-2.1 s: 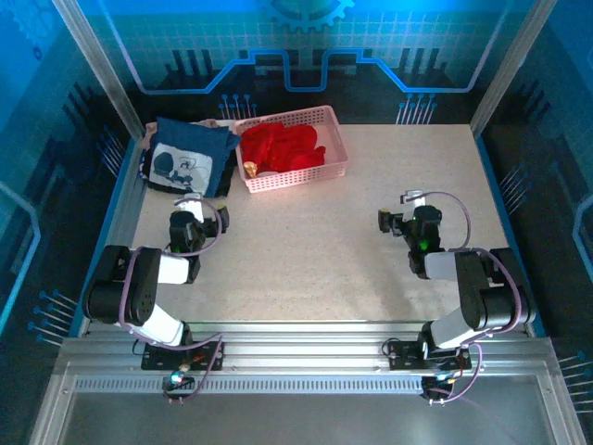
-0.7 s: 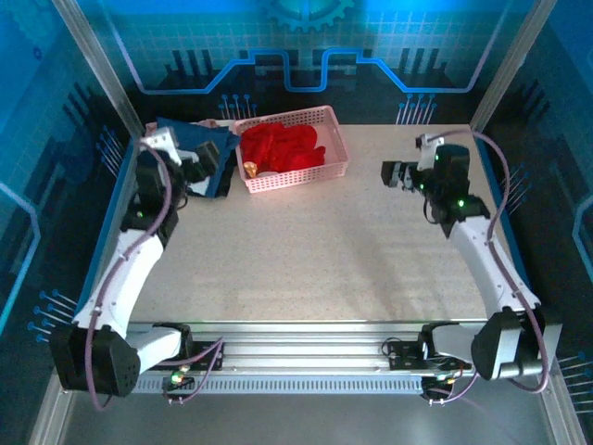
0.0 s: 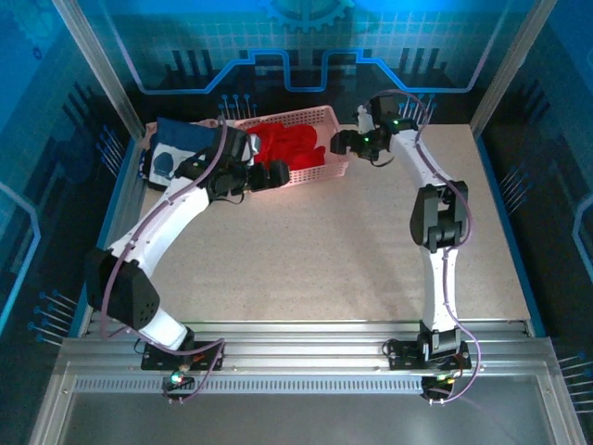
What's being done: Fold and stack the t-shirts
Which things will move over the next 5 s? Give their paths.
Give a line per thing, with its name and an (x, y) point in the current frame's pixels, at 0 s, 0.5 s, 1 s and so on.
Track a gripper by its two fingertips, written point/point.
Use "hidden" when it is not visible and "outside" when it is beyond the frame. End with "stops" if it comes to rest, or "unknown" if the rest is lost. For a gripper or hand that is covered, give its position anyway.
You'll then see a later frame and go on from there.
red t-shirt with teddy bear print: (281, 149) (282, 149) (296, 165) (297, 206) (314, 201) (284, 120) (290, 156) (306, 222) stops
pink plastic basket: (291, 148) (292, 148) (301, 165) (305, 204) (317, 202) (403, 180) (438, 170) (461, 161) stops
robot's left gripper: (254, 183)/(284, 176) (247, 188)/(277, 181) (252, 171)/(283, 164) (277, 200)/(306, 202) (304, 195)/(305, 195) (267, 96)/(269, 95) (291, 206)/(292, 206) (271, 194)/(298, 184) (233, 226)/(256, 211) (243, 234)/(259, 221) (246, 234)/(258, 223)
robot's right gripper: (332, 150)/(353, 154) (334, 160)/(347, 162) (350, 186)/(353, 187) (358, 228)/(362, 229) (368, 229)/(371, 231) (419, 223)/(421, 226) (439, 205)/(439, 210) (430, 180)/(434, 210) (358, 204)/(382, 221) (311, 218)/(331, 219) (310, 209)/(316, 209)

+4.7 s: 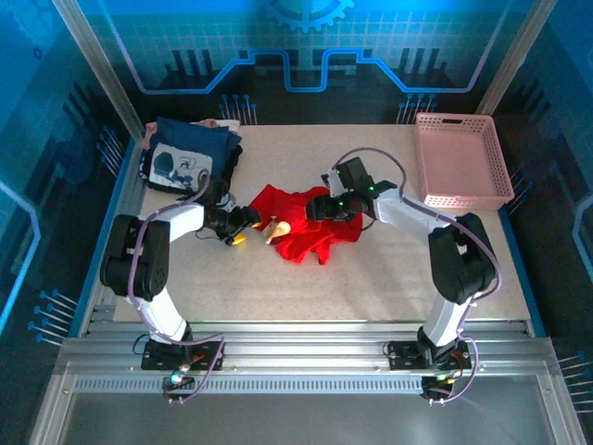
red t-shirt with teddy bear print: (306, 222) (306, 222) (307, 220) (311, 185) (315, 150) (327, 167) (319, 109) (312, 160) (305, 210) (302, 230) (302, 230)
robot's left gripper: (245, 236)/(259, 224) (254, 225)/(264, 217) (258, 202)/(259, 201) (226, 109)/(226, 109) (224, 99)/(224, 98) (239, 97)/(239, 97) (222, 60)/(222, 60) (218, 219)/(229, 214) (207, 228)/(228, 213) (212, 248)/(229, 235) (218, 242)/(228, 237)
robot's right gripper: (308, 214)/(324, 215) (311, 210)/(314, 210) (316, 199)/(317, 199) (351, 120)/(352, 120) (386, 105)/(387, 105) (392, 90)/(393, 90) (389, 57)/(390, 57) (370, 238)/(383, 242) (381, 240)/(406, 253) (370, 242)/(395, 253) (370, 244)/(394, 254)

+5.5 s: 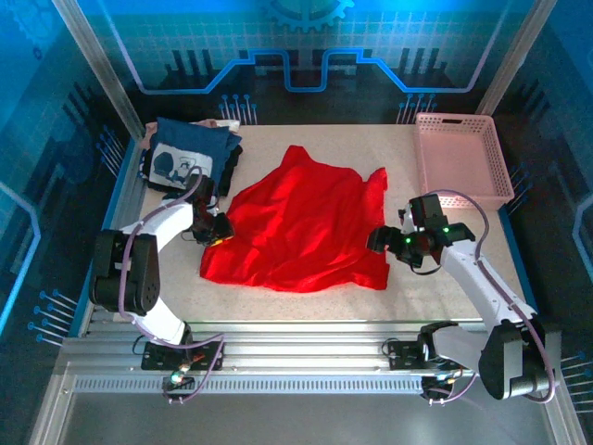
red t-shirt with teddy bear print: (302, 230) (302, 230) (303, 228) (303, 227) (303, 227) (303, 227) (305, 223) (306, 218) stops
robot's left gripper: (222, 240)/(229, 236) (228, 239)/(229, 239) (226, 215)/(226, 215) (225, 208)/(226, 208) (224, 212)/(224, 212) (221, 212)/(221, 212) (217, 207)/(217, 207) (214, 198)/(214, 198) (217, 201)/(217, 201) (219, 212)/(219, 212) (219, 212)/(220, 212)
robot's right gripper: (371, 245)/(395, 255) (371, 245)/(395, 255) (377, 254)/(402, 267) (383, 265)/(400, 276) (381, 258)/(391, 266) (382, 260)/(382, 260) (389, 244)/(390, 244) (396, 241)/(397, 241) (384, 210)/(395, 219) (395, 250)/(407, 263) (391, 244)/(396, 254)

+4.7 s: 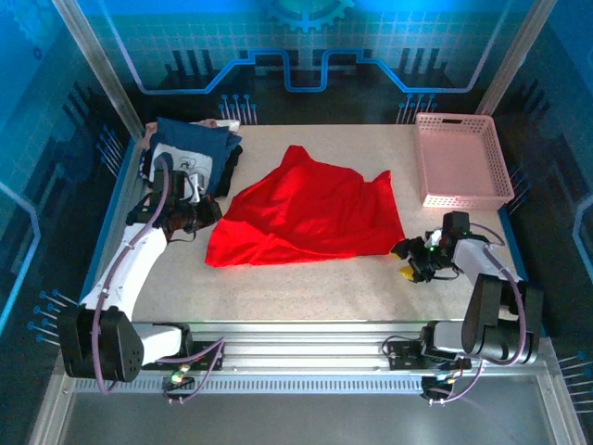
red t-shirt with teddy bear print: (306, 214) (306, 214) (306, 210) (307, 204) (301, 186) (311, 144) (357, 199) (351, 204) (353, 205) (344, 189) (335, 161)
robot's left gripper: (219, 212)/(219, 212) (219, 213)/(219, 213) (213, 191)/(213, 190) (210, 183)/(210, 183) (196, 147)/(197, 147) (170, 73)/(171, 73) (174, 103)/(175, 103) (273, 176)/(288, 173) (289, 208)/(306, 206) (292, 205)/(292, 205) (276, 30)/(277, 30)
robot's right gripper: (391, 255)/(400, 269) (394, 247)/(395, 248) (412, 231)/(412, 231) (429, 217)/(429, 218) (444, 181)/(445, 181) (463, 115)/(464, 115) (446, 154)/(447, 154) (430, 227)/(430, 228) (426, 241)/(426, 241) (433, 221)/(434, 222) (438, 198)/(438, 198)

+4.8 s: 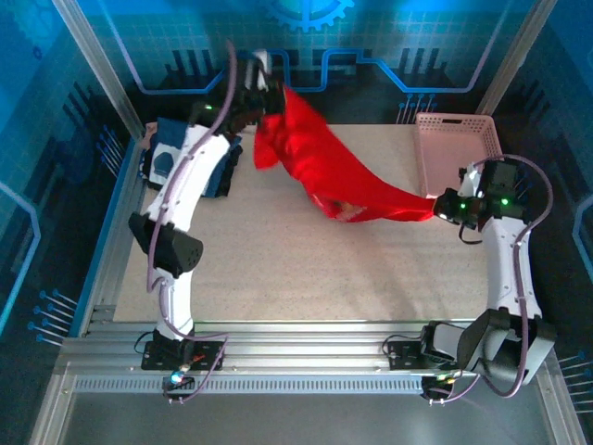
red t-shirt with teddy bear print: (329, 167) (343, 152) (342, 131) (320, 156) (310, 232) (310, 232) (310, 231) (310, 231) (309, 230) (311, 223) (301, 219)
robot's left gripper: (280, 99)/(280, 99) (289, 40)/(289, 40) (259, 26)/(259, 26) (234, 118)/(234, 118) (208, 252)/(223, 241) (202, 249)/(222, 234) (203, 253)/(223, 238) (201, 264)/(220, 247) (217, 232)/(232, 222) (228, 221)/(228, 221) (215, 182)/(215, 182)
robot's right gripper: (437, 207)/(437, 207) (442, 191)/(443, 191) (469, 139)/(469, 139) (435, 185)/(436, 185) (398, 261)/(414, 273) (413, 269)/(428, 286) (419, 279)/(422, 283) (425, 264)/(426, 265) (425, 267)/(425, 267) (429, 254)/(429, 255) (442, 234)/(443, 234)

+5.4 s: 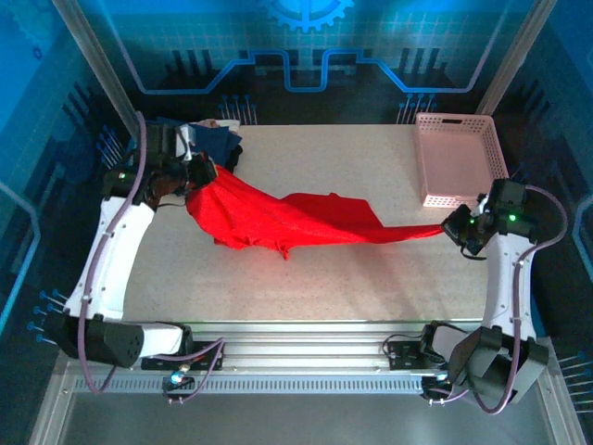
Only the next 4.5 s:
red t-shirt with teddy bear print: (290, 216) (296, 199) (294, 210) (308, 208) (309, 207) (309, 207) (310, 207) (310, 208) stops
robot's left gripper: (212, 171)/(213, 171) (220, 160)/(220, 160) (216, 164)/(216, 164) (244, 147)/(247, 146) (227, 189)/(248, 181) (253, 258)/(267, 251) (262, 237)/(266, 235) (256, 222)/(257, 222) (241, 242)/(251, 237) (234, 256)/(247, 249)
robot's right gripper: (445, 229)/(446, 229) (449, 211)/(449, 211) (448, 221)/(448, 222) (437, 201)/(438, 201) (431, 198)/(431, 198) (430, 202)/(430, 203) stops

